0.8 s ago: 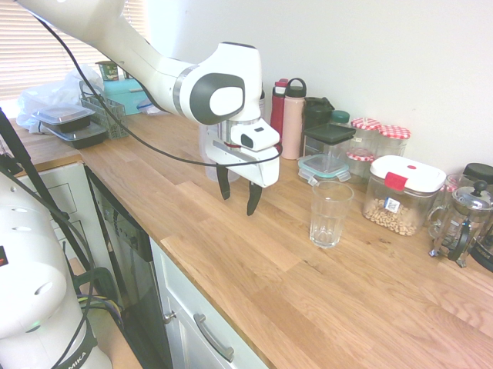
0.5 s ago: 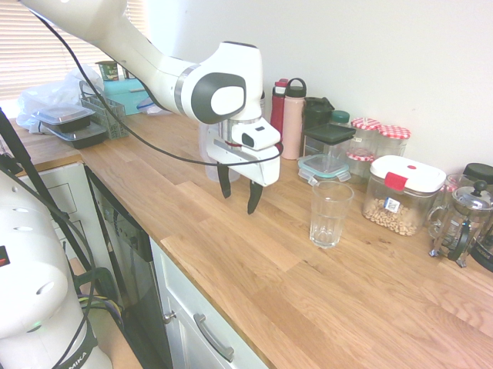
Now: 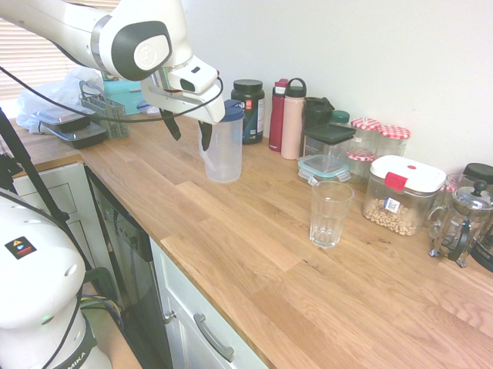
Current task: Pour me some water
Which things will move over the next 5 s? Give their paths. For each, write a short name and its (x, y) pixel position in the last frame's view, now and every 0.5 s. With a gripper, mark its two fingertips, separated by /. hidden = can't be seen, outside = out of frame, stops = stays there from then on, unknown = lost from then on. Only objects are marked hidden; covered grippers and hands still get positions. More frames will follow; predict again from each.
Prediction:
clear plastic pitcher with blue lid: (223, 141) (223, 141) (223, 141) (223, 141) (222, 141) (217, 128) (220, 147) (236, 163) (297, 208) (343, 214) (375, 216)
gripper: (208, 147)/(182, 138) (216, 138)/(191, 132) (220, 139)/(195, 133) (215, 138)/(199, 134) (210, 137)/(203, 136) (205, 126)/(203, 125) (204, 137)/(201, 137) (218, 155)/(215, 154) (281, 211)/(278, 209) (342, 193)/(338, 192) (376, 175)/(371, 176)

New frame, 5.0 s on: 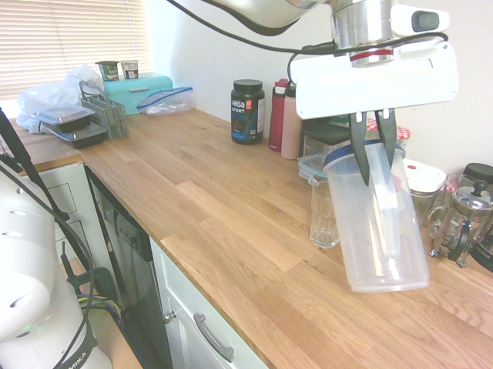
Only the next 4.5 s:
clear plastic pitcher with blue lid: (375, 216) (373, 212) (384, 202) (378, 202) (364, 207) (335, 216) (248, 157) (229, 146) (215, 141) (212, 142)
gripper: (376, 175)/(371, 176) (367, 163)/(362, 164) (383, 155)/(378, 156) (372, 178)/(367, 177) (364, 178)/(360, 177) (310, 201)/(307, 199) (226, 149)/(224, 148) (199, 128)/(197, 127) (191, 134)/(190, 133) (193, 136)/(192, 135)

